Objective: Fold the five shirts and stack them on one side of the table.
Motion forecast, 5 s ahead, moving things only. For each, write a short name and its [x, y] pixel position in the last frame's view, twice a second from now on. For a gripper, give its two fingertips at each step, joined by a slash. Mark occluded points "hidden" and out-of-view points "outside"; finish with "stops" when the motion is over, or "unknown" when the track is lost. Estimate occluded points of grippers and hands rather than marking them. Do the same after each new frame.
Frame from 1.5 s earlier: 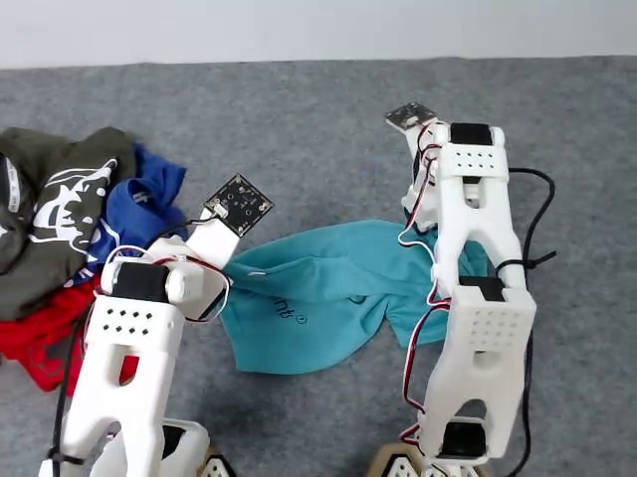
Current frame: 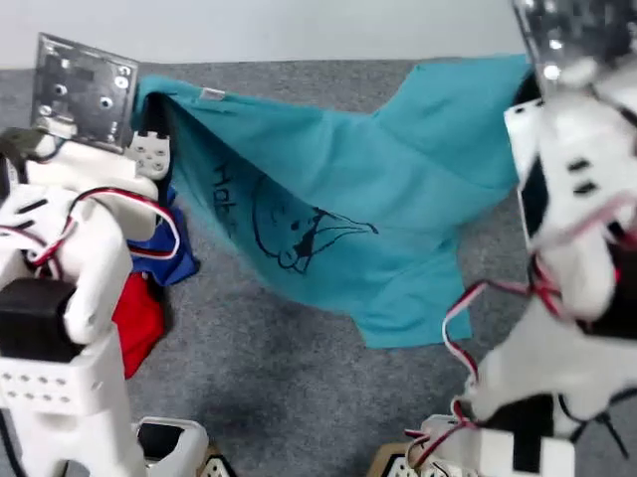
teal T-shirt: [358, 189] [363, 209] [368, 229] [373, 248] [375, 250] [377, 252] [377, 253] [370, 253] [363, 253] [356, 248] [350, 236]
left gripper: [145, 97]/[157, 99] [119, 112]/[134, 117] [92, 127]/[111, 134] [66, 142]/[88, 152] [62, 146]/[83, 155] [59, 150]/[79, 158] [65, 154]/[85, 162] [114, 160]/[129, 166] [162, 166]/[174, 170] [188, 164]/[198, 167] [195, 133]/[203, 136]
right gripper: [525, 78]/[538, 72] [562, 98]/[571, 93] [599, 119]/[604, 115] [635, 139]/[635, 137] [635, 141]/[635, 139] [635, 143]/[635, 141] [627, 139]/[628, 137] [576, 116]/[582, 113] [526, 92]/[535, 88] [481, 72]/[492, 68] [459, 66]/[470, 62]

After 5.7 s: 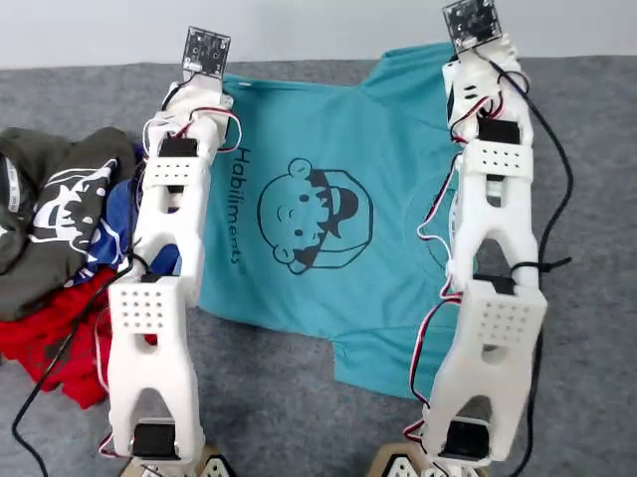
teal T-shirt: [346, 219] [354, 214] [358, 209] [359, 210] [360, 215] [354, 223] [348, 235] [348, 252] [348, 255] [348, 261] [348, 268]
left gripper: [213, 93]/[221, 96] [228, 92]/[236, 96] [236, 88]/[244, 92] [249, 84]/[257, 89] [270, 84]/[278, 89] [256, 98]/[264, 103] [236, 124]/[244, 129] [226, 176]/[233, 182] [211, 180]/[218, 185] [209, 203]/[217, 208] [208, 226]/[217, 230]
right gripper: [458, 63]/[468, 60] [473, 58]/[483, 55] [488, 55]/[498, 52] [492, 61]/[502, 58] [495, 71]/[505, 68] [484, 97]/[493, 93] [468, 131]/[477, 126] [453, 165]/[461, 160] [444, 175]/[452, 169] [439, 223]/[446, 217] [433, 271]/[441, 266]

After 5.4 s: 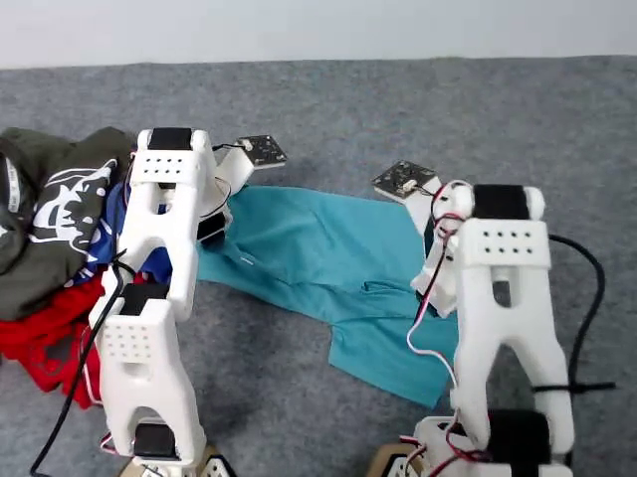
left gripper: [207, 244]/[216, 247] [205, 252]/[215, 256] [204, 259]/[214, 264] [202, 266]/[213, 272] [208, 242]/[218, 248] [214, 218]/[224, 223] [218, 196]/[227, 201] [214, 184]/[223, 188] [209, 176]/[222, 182] [201, 168]/[226, 180] [169, 173]/[200, 187]
right gripper: [429, 310]/[437, 305] [430, 320]/[439, 315] [432, 330]/[440, 325] [433, 340]/[442, 335] [436, 325]/[445, 320] [439, 311]/[449, 304] [441, 299]/[452, 292] [441, 300]/[452, 293] [441, 301]/[452, 294] [435, 317]/[447, 309] [412, 348]/[424, 337]

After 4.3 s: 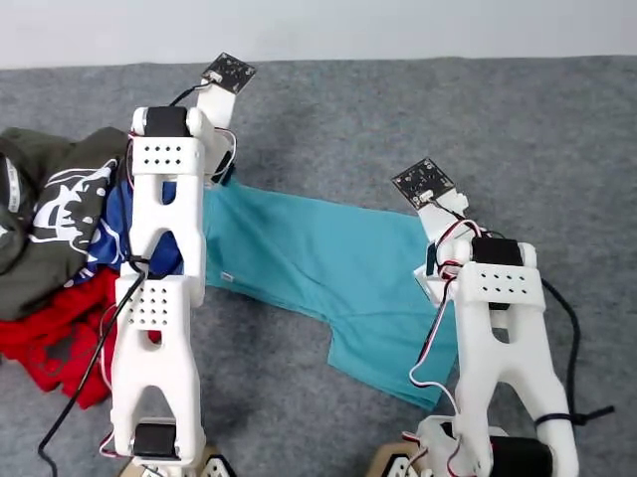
left gripper: [206, 175]/[225, 185] [193, 158]/[227, 173] [132, 195]/[161, 207] [88, 225]/[114, 235] [133, 222]/[163, 234] [225, 227]/[248, 246] [325, 274]/[336, 303] [378, 344]/[378, 378] [379, 376]/[378, 412] [378, 371]/[378, 406] [376, 365]/[377, 400]
right gripper: [441, 301]/[452, 294] [425, 341]/[439, 331] [393, 360]/[402, 347] [370, 371]/[375, 357] [421, 337]/[431, 330] [537, 322]/[551, 327] [613, 350]/[624, 359] outside outside outside outside

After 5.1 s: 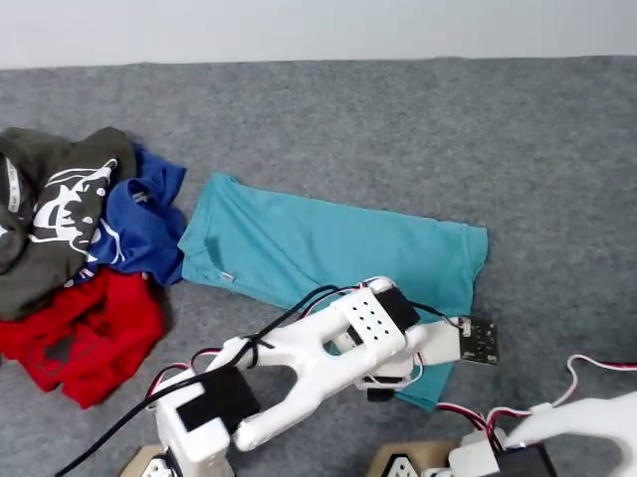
teal T-shirt: [346, 274] [346, 274] [346, 274] [346, 273] [341, 268] [337, 263] [335, 260] [333, 258] [333, 258] [330, 253] [329, 252]
left gripper: [376, 364]/[377, 398] [374, 361]/[375, 396] [376, 358]/[377, 392] [382, 364]/[382, 378] [379, 338]/[380, 348] [378, 310]/[380, 320] [380, 297]/[383, 306] [383, 284]/[386, 293] [392, 278]/[395, 287] [372, 261]/[376, 270] [384, 257]/[390, 277]

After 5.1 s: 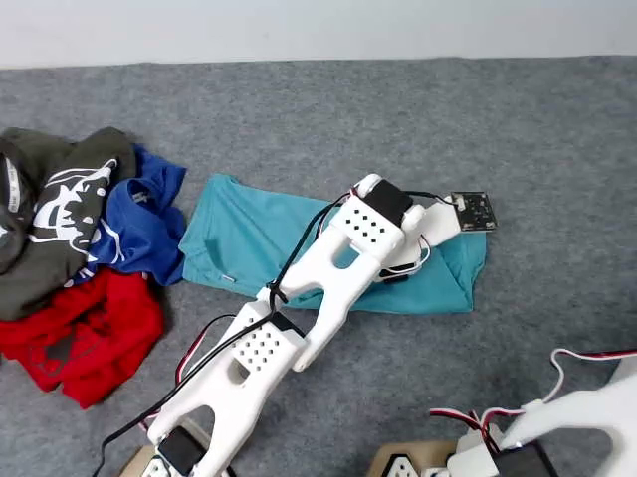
left gripper: [388, 257]/[394, 280] [382, 268]/[388, 292] [347, 269]/[357, 290] [341, 263]/[352, 283] [277, 211]/[298, 224] [195, 246]/[220, 258] [179, 250]/[208, 262] [182, 242]/[214, 254] [185, 233]/[221, 245] [191, 230]/[222, 240] [198, 227]/[222, 236]
right gripper: outside outside outside outside outside [568, 348]/[579, 356] [556, 341]/[567, 348] [540, 333]/[552, 338] [525, 325]/[537, 329] [518, 327]/[531, 331] [513, 333]/[526, 337]

